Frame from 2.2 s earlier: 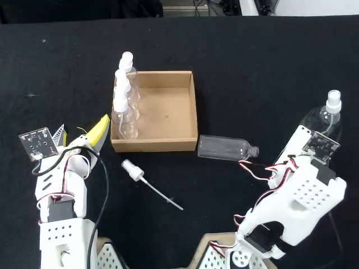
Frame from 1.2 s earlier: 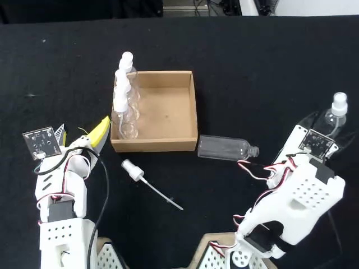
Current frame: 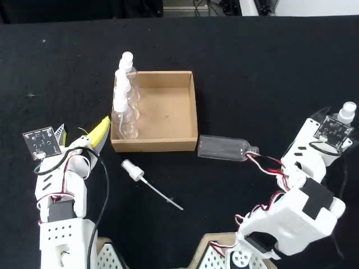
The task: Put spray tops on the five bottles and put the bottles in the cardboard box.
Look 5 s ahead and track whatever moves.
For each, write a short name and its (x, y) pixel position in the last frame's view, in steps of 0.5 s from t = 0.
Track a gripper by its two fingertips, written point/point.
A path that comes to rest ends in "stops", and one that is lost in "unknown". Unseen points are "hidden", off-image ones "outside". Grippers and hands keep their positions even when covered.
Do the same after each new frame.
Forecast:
clear spray bottle with white top: (335, 128) (335, 128) (335, 128) (336, 124) (338, 117) (340, 110) (292, 91) (233, 69) (204, 57) (198, 60) (192, 62)
left gripper: (64, 123)/(108, 116) (64, 123)/(108, 116) (64, 123)/(108, 116) (64, 123)/(108, 116) (64, 123)/(108, 116) (64, 123)/(108, 116) (58, 125)/(96, 117) (51, 127)/(81, 117) (44, 122)/(63, 113) stops
right gripper: (329, 107)/(358, 138) (326, 112)/(352, 135) (325, 114)/(349, 133) (326, 109)/(350, 128) (328, 101)/(352, 120) (331, 92)/(355, 111) (282, 78)/(307, 90) (220, 61)/(246, 65) (190, 51)/(218, 53) (184, 54)/(212, 55) (179, 57)/(205, 57)

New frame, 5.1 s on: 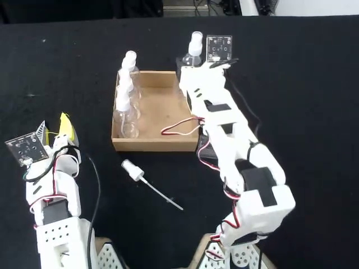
clear spray bottle with white top: (191, 63) (189, 66) (186, 68) (185, 69) (185, 70) (186, 76) (186, 79) stops
right gripper: (178, 58)/(204, 58) (176, 62)/(202, 61) (173, 65)/(198, 63) (172, 67)/(197, 64) (172, 68)/(198, 65) (173, 72)/(199, 67) (174, 73)/(201, 68) (174, 76)/(201, 70) (173, 80)/(202, 72) (175, 79)/(205, 72) (179, 88)/(203, 83)

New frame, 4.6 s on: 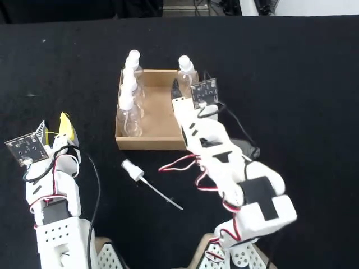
clear uncapped bottle: (228, 149) (228, 149) (228, 149) (228, 149) (228, 149) (228, 149) (228, 149) (228, 149) (228, 149) (227, 154) (225, 160)
right gripper: (175, 79)/(206, 72) (179, 90)/(203, 86) (177, 95)/(191, 93) (175, 95)/(186, 94) (175, 93)/(186, 92) (187, 100)/(198, 98) (224, 123)/(234, 120) (241, 132)/(254, 134) (233, 138)/(250, 144) (225, 143)/(246, 147) (226, 154)/(248, 148)

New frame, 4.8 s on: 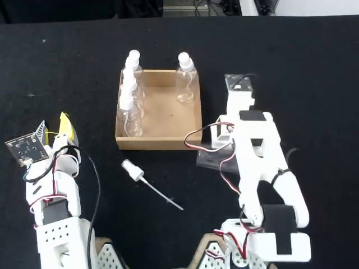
clear uncapped bottle: (225, 160) (225, 160) (225, 161) (223, 164) (237, 168) (284, 170) (302, 171) (302, 171) hidden hidden hidden
right gripper: (223, 147)/(247, 147) (230, 163)/(248, 149) (232, 174)/(245, 150) (229, 178)/(236, 151) (241, 178)/(252, 161) (281, 172)/(300, 172) (304, 165)/(327, 165) (309, 172)/(320, 156) (306, 185)/(311, 162) (303, 192)/(310, 172) (303, 184)/(318, 168)

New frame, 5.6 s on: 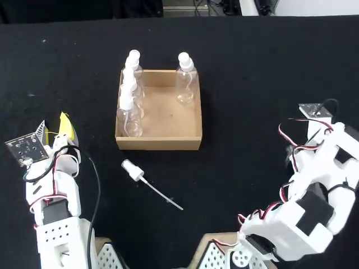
clear uncapped bottle: (309, 164) hidden hidden hidden hidden hidden (264, 170) (236, 167) (237, 155) (239, 142) (239, 139)
left gripper: (44, 120)/(63, 112) (44, 120)/(63, 112) (44, 120)/(63, 112) (44, 120)/(63, 112) (44, 120)/(63, 112) (44, 120)/(63, 112) (44, 120)/(63, 112) (44, 120)/(63, 112) (44, 119)/(63, 113) (32, 116)/(59, 111) (58, 134)/(84, 131)
right gripper: (301, 172)/(319, 157) (298, 169)/(316, 155) (296, 169)/(313, 154) (295, 169)/(310, 154) (297, 171)/(312, 155) (289, 172)/(303, 156) (263, 180)/(276, 162) (233, 176)/(247, 159) (230, 157)/(249, 145) (229, 134)/(252, 129) (227, 130)/(252, 127)

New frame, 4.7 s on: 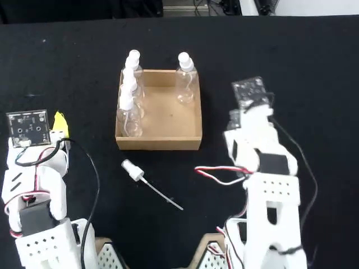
white spray top with tube: (144, 179) (144, 179) (144, 179) (144, 179) (143, 179) (139, 182) (115, 188) (80, 182) (44, 187) stops
left gripper: (28, 115)/(58, 111) (72, 144)/(97, 142) (111, 169)/(132, 167) (122, 173)/(146, 169) (125, 173)/(147, 166) (125, 174)/(144, 169) (112, 172)/(126, 169) (73, 168)/(86, 161) (31, 176)/(47, 165) (28, 180)/(48, 169) (30, 182)/(52, 171)
right gripper: (228, 126)/(253, 123) (226, 132)/(251, 129) (224, 136)/(250, 133) stops

